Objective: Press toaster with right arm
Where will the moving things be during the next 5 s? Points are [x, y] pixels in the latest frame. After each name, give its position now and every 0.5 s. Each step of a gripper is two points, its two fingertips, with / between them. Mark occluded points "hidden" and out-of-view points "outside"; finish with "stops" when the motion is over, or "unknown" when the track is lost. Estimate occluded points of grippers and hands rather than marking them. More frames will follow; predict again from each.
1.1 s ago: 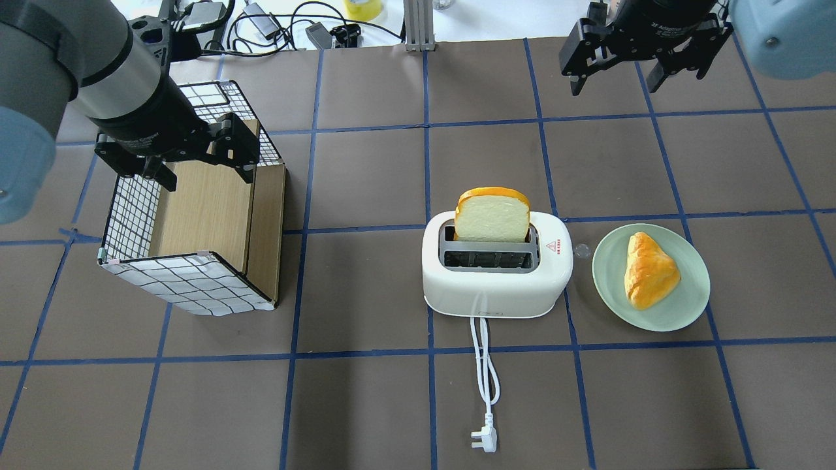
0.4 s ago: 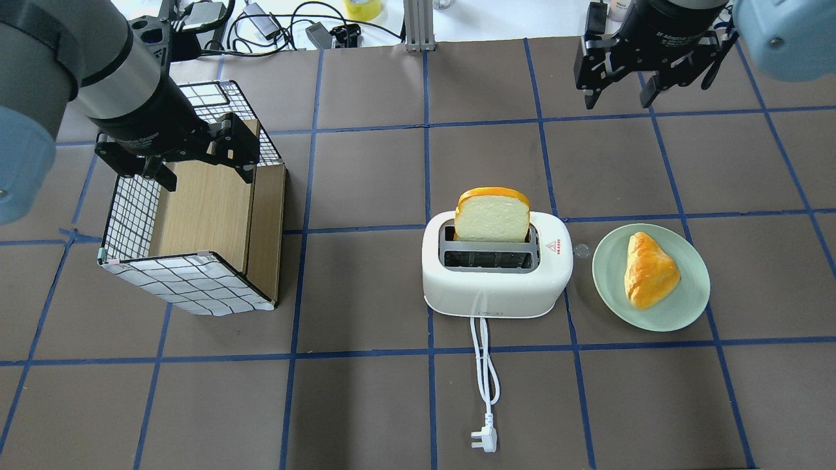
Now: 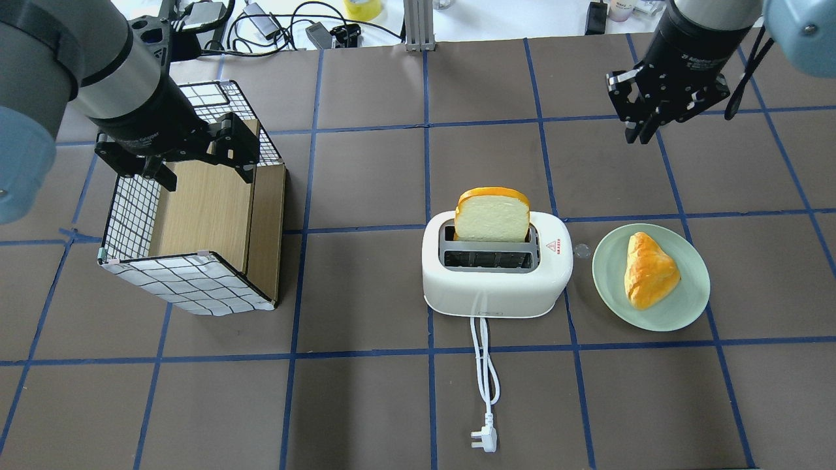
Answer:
bread slice: [492, 219] [492, 219] [492, 219] [492, 219] [492, 219] [492, 220] [492, 223] [492, 230] [491, 239] [492, 237] [492, 222]
robot's right gripper: [629, 144]/[642, 144] [619, 210]/[619, 210] [592, 237]/[592, 237] [588, 244]/[588, 244] [588, 245]/[588, 245] [587, 246]/[587, 246] [585, 247]/[585, 247] [583, 250]/[583, 250] [579, 254]/[580, 254] [578, 256]/[578, 256] [587, 233]/[587, 233]

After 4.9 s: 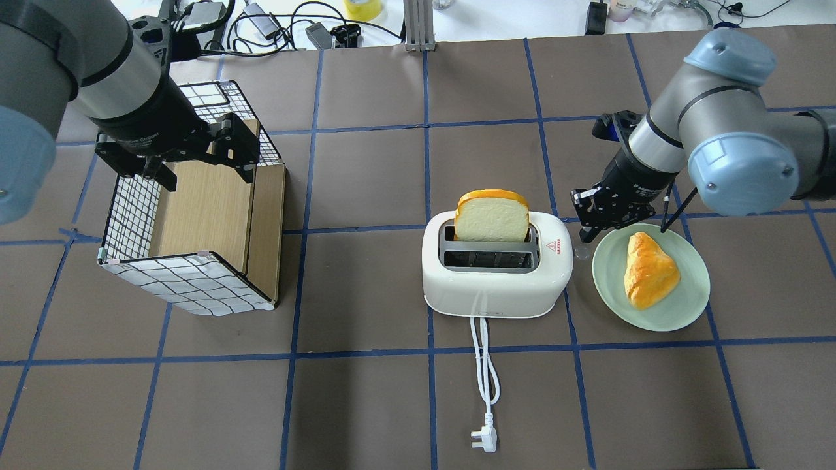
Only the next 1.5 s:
robot's right gripper: [584, 240]/[584, 240] [616, 192]/[616, 192] [648, 135]/[650, 135] [603, 98]/[638, 100]

